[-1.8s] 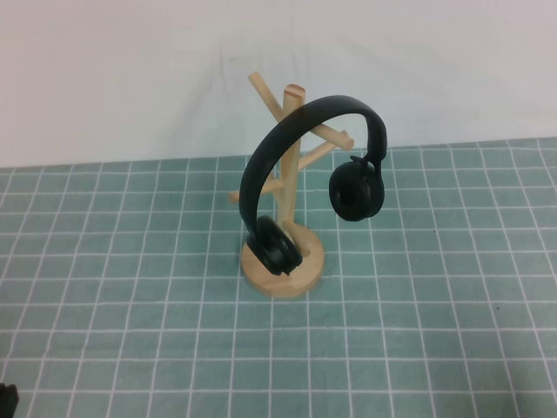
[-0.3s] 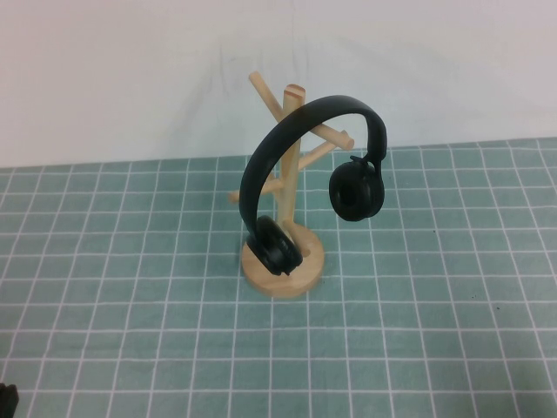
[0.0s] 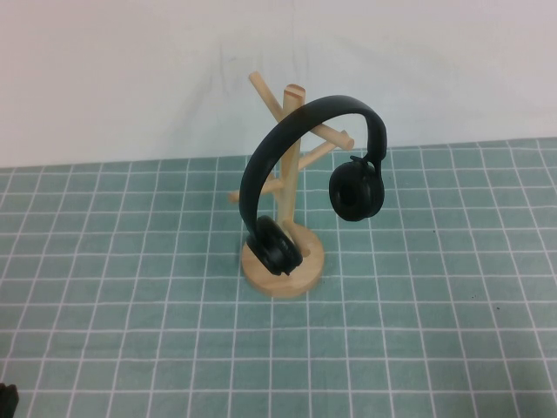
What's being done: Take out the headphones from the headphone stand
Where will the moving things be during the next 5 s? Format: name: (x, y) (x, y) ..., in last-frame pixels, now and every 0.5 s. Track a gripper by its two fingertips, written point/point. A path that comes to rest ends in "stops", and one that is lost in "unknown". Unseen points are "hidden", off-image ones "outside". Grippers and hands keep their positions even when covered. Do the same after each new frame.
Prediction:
black headphones: (313, 185) (313, 185) (313, 185) (313, 185) (313, 185) (313, 185) (313, 185) (313, 185) (325, 173) (354, 143) (381, 131)
right gripper: outside outside outside outside outside outside (417, 172)/(420, 155) (399, 188)/(393, 155) (398, 187)/(386, 132) (428, 153)/(418, 78) (455, 139)/(447, 48)

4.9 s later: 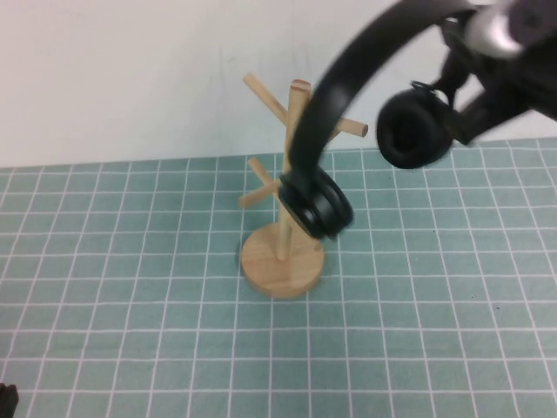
black headphones: (378, 118) (392, 179) (406, 240) (447, 268) (442, 295) (430, 311) (441, 309) (445, 305) stops
right gripper: (453, 126)/(445, 35) (466, 188)/(458, 103) (480, 250)/(472, 171) (516, 281)/(522, 223) (492, 302)/(514, 266) (468, 311)/(496, 284) (476, 302)/(502, 277) (469, 277)/(476, 252) (469, 289)/(473, 276) (515, 334)/(520, 323) (515, 334)/(520, 324)

